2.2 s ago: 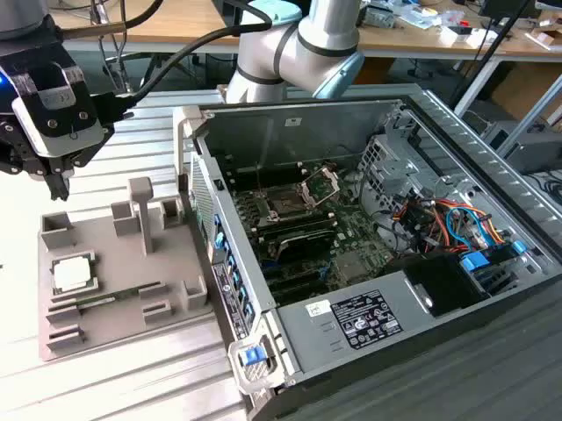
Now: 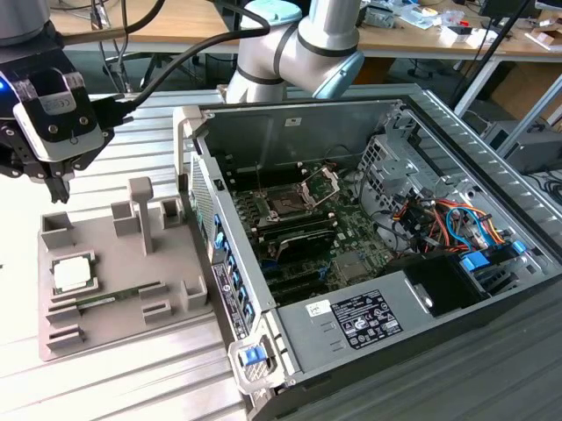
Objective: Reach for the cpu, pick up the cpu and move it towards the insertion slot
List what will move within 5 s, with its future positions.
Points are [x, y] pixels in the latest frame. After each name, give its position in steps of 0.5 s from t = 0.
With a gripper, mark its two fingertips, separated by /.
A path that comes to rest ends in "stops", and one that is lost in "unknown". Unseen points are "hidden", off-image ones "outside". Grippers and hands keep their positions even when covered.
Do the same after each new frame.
gripper: [62, 192]/[61, 192] [62, 193]/[62, 193] [62, 194]/[62, 194] [63, 196]/[63, 196] [63, 197]/[63, 197] [64, 199]/[64, 199] [64, 200]/[64, 200] stops

